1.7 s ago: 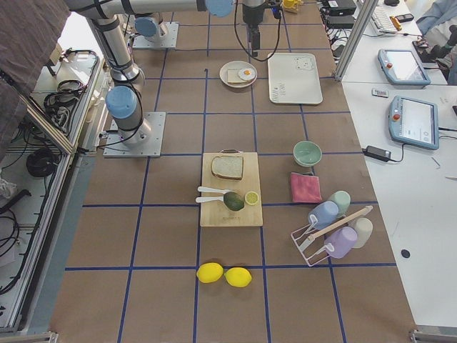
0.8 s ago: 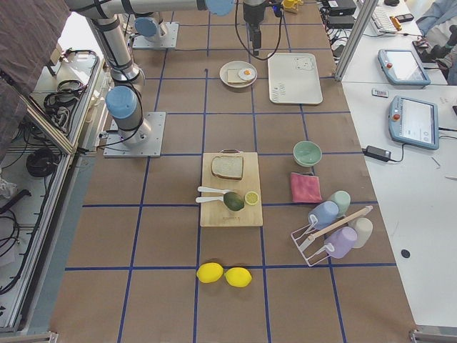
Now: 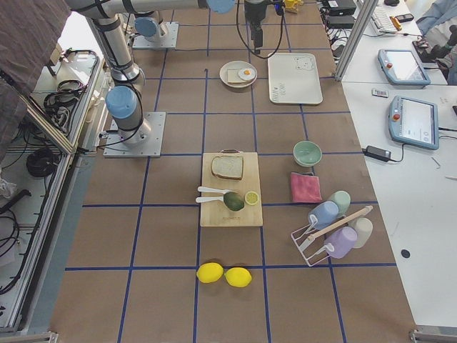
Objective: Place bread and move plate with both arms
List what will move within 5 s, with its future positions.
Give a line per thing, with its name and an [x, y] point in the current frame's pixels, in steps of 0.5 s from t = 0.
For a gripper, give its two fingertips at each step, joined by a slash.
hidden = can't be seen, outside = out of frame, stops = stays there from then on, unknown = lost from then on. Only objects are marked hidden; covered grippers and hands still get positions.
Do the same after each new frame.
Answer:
robot's right gripper: [254, 40]/[258, 54] [254, 39]/[257, 53] [252, 44]/[254, 58] [246, 68]/[246, 81] [238, 117]/[235, 130] [236, 149]/[235, 163] [234, 154]/[234, 167] [232, 155]/[232, 168] [230, 159]/[230, 169] stops

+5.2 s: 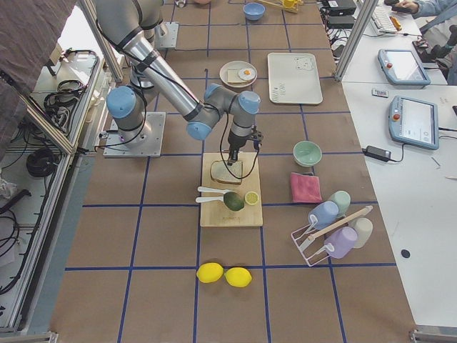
plain bread slice: [226, 172] [227, 172] [232, 151] [241, 116] [249, 82] [242, 68] [239, 67] [238, 68] stops
robot's right gripper: [230, 162]/[229, 166] [230, 163]/[229, 164] [233, 157]/[233, 157] [248, 122]/[248, 122] [255, 71]/[255, 72] [241, 57]/[241, 57] [237, 58]/[237, 58] [237, 60]/[237, 60] [237, 61]/[237, 61] [237, 61]/[237, 64] [252, 47]/[251, 60]

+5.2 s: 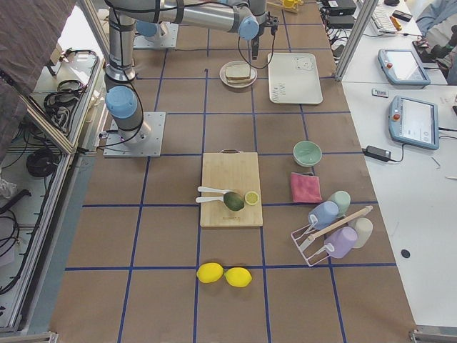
plain bread slice: [238, 71] [238, 71] [238, 71] [238, 71] [238, 71] [238, 71] [241, 70] [246, 68] [261, 65] [279, 62] [289, 62]
round cream plate: [238, 74] [238, 74] [238, 74] [238, 74] [238, 74] [238, 74] [242, 73] [247, 70] [262, 67] [281, 64] [291, 64]
sandwich base bread slice: [238, 76] [238, 76] [238, 76] [238, 76] [238, 76] [238, 76] [242, 74] [247, 72] [262, 69] [280, 66] [290, 67]
robot's left gripper: outside/[242, 5] [245, 15]/[247, 24] [245, 39]/[246, 47] [243, 53]/[244, 60] [241, 59]/[241, 64] [238, 61]/[239, 65] [239, 65]/[239, 65] [245, 59]/[245, 59] [254, 50]/[254, 50] [273, 48]/[273, 48] [290, 54]/[291, 54]
robot's right gripper: [254, 47]/[254, 60] [250, 51]/[253, 65] [241, 39]/[246, 54] [244, 43]/[249, 56] stops

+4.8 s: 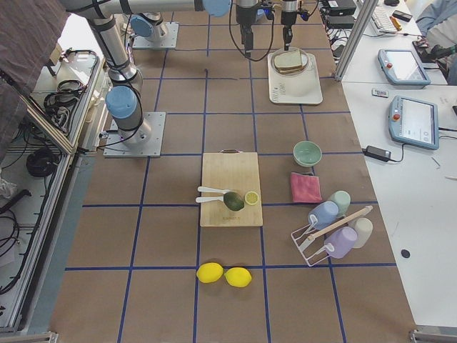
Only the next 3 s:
plain bread slice: [288, 60] [290, 65] [292, 69] [294, 74] stops
round cream plate: [290, 62] [292, 67] [294, 71] [296, 76] stops
sandwich base bread slice: [289, 64] [291, 69] [293, 73] [295, 78] stops
robot's left gripper: [284, 50]/[284, 51] [292, 58]/[292, 59] [290, 61]/[291, 62] [286, 44]/[290, 49] [277, 16]/[280, 23] outside outside

